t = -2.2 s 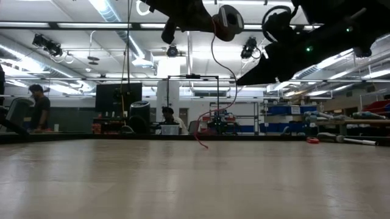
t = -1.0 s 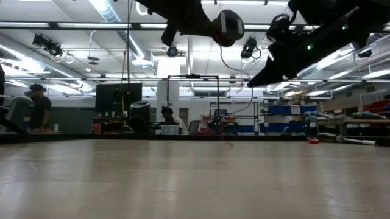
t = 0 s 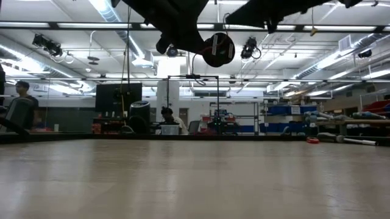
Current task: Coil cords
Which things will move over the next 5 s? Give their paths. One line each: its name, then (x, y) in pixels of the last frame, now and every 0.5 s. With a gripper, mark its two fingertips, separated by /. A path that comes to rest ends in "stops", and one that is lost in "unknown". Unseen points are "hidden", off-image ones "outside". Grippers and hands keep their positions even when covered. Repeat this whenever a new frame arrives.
black spool: (218, 50) (221, 46) (224, 44) (225, 40) (229, 34) (230, 29) (234, 20) (235, 17) (235, 19) (232, 24) (229, 31)
red cord: (209, 49) (203, 70) (222, 76) (227, 70) (233, 68) (227, 64) (233, 55) (237, 55) (239, 61) (240, 55) (239, 42)
robot's left gripper: (208, 54)/(208, 54) (210, 51)/(210, 51) (214, 47)/(214, 47) (215, 45)/(215, 45) (218, 40)/(218, 40) (220, 35)/(220, 35) (223, 28)/(223, 28) (227, 17)/(227, 17) (226, 19)/(226, 19) (219, 36)/(219, 36) (215, 42)/(215, 42)
robot's right gripper: (228, 22)/(228, 22) (207, 42)/(207, 42) (226, 68)/(226, 67) (245, 81)/(246, 80) (238, 87)/(238, 89) (238, 82)/(238, 85) (240, 81)/(238, 86) (234, 70)/(234, 76) (236, 79)/(236, 79) (256, 79)/(256, 79) (269, 55)/(269, 55)

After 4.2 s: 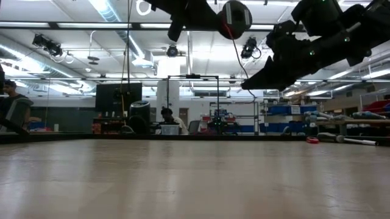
black spool: (235, 20) (231, 27) (227, 34) (225, 38) (227, 37) (230, 34) (231, 31) (231, 28) (231, 24) (232, 21) (232, 21)
red cord: (240, 63) (240, 50) (239, 36) (234, 27) (225, 28) (223, 30) (222, 30) (220, 28) (218, 27) (221, 24) (222, 23)
robot's left gripper: (224, 25)/(224, 25) (215, 40)/(215, 40) (214, 43)/(214, 43) (214, 43)/(214, 43) (216, 42)/(216, 42) (221, 38)/(221, 38) (222, 36)/(222, 36) (221, 34)/(221, 34) (222, 32)/(222, 32) (222, 28)/(222, 28) (223, 27)/(223, 27)
robot's right gripper: (242, 87)/(242, 87) (266, 71)/(266, 71) (263, 37)/(263, 37) (241, 17)/(241, 17) (220, 5)/(220, 6) (214, 17)/(214, 17) (217, 23)/(219, 25) (222, 35)/(224, 36) (225, 35)/(227, 41) (216, 18)/(220, 16) (213, 5)/(218, 4)

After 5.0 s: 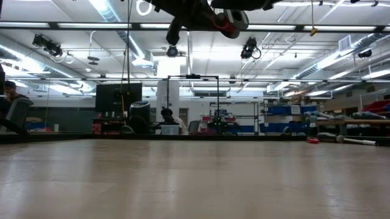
black spool: (232, 21) (233, 20) (234, 19) (229, 20) (224, 24) (223, 27) (228, 25) (238, 21) (245, 17) (247, 13) (246, 13)
red cord: (222, 23) (224, 24) (226, 25) (231, 26) (235, 23) (233, 21) (235, 19) (241, 18) (245, 15) stops
robot's left gripper: (223, 27)/(223, 27) (223, 27)/(223, 27) (223, 28)/(223, 28) (218, 26)/(218, 26) (213, 32)/(213, 32) (210, 38)/(210, 38) (215, 33)/(215, 33) (233, 29)/(233, 29) (235, 26)/(235, 26) (236, 22)/(236, 22) (235, 22)/(235, 22)
robot's right gripper: (213, 5)/(218, 4) (206, 13)/(207, 13) (216, 26)/(216, 26) (236, 32)/(236, 32) (246, 22)/(246, 22) (236, 16)/(236, 16) (229, 1)/(230, 2) (228, 2)/(228, 3) outside outside outside

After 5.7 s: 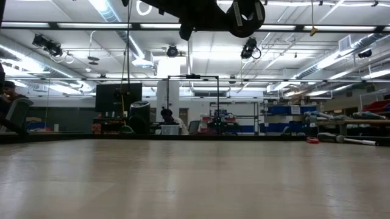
black spool: (246, 17) (230, 49) (205, 94) (215, 114) (222, 130) (260, 130) (270, 130) stops
red cord: (245, 17) hidden hidden hidden hidden hidden (265, 132) stops
robot's left gripper: (235, 27)/(235, 27) (221, 53)/(221, 53) (191, 96)/(191, 96) (199, 116)/(199, 116) (194, 121)/(194, 120) (193, 121)/(194, 121) (193, 118)/(194, 118) (197, 27)/(196, 19) (147, 28)/(140, 16) (128, 55)/(121, 44) (134, 66)/(130, 57)
robot's right gripper: outside (250, 14)/(249, 18) (257, 49)/(255, 52) (269, 68)/(266, 71) (272, 75)/(269, 78) (272, 76)/(269, 79) (282, 84)/(279, 86) (316, 31)/(308, 37) (376, 15)/(358, 25) (353, 22)/(339, 31) (353, 21)/(339, 30)

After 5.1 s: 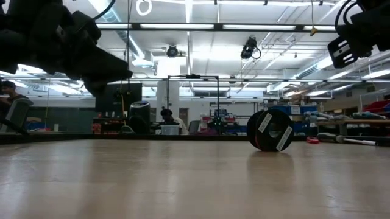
robot's left gripper: (132, 73)/(128, 65) (104, 125)/(99, 123) (87, 132)/(80, 132) (91, 110)/(85, 107) (95, 70)/(89, 62) (98, 57)/(92, 49) (99, 57)/(94, 49) (99, 58)/(94, 49) (99, 51)/(94, 42) stops
robot's right gripper: (353, 20)/(339, 29) (355, 41)/(341, 49) (361, 67)/(347, 73) (343, 78)/(333, 83) (304, 91)/(301, 95) (295, 99)/(296, 101) stops

